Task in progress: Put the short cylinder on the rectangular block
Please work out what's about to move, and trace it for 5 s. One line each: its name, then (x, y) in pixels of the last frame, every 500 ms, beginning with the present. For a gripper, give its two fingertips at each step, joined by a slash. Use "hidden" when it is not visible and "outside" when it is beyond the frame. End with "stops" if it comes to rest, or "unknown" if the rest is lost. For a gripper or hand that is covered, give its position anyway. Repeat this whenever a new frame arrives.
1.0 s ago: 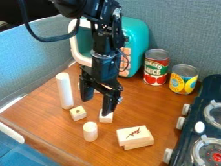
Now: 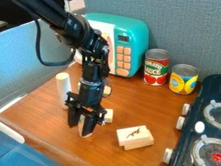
short wooden cylinder: (86, 128) (97, 116) (141, 87) (140, 98) (135, 109) (126, 119) (128, 124) (133, 125) (134, 127) stops
rectangular wooden block with red drawing: (133, 136) (133, 136) (133, 136) (133, 136) (133, 136) (133, 136) (133, 136) (136, 133) stops
black robot gripper: (73, 125)/(86, 134) (84, 116)/(97, 124) (126, 85)/(139, 94) (127, 94)/(139, 105) (123, 104)/(134, 115) (114, 113)/(125, 125) (116, 119)/(127, 130) (121, 119)/(131, 132) (122, 126)/(136, 142) (119, 119)/(136, 138) (111, 99)/(130, 115)

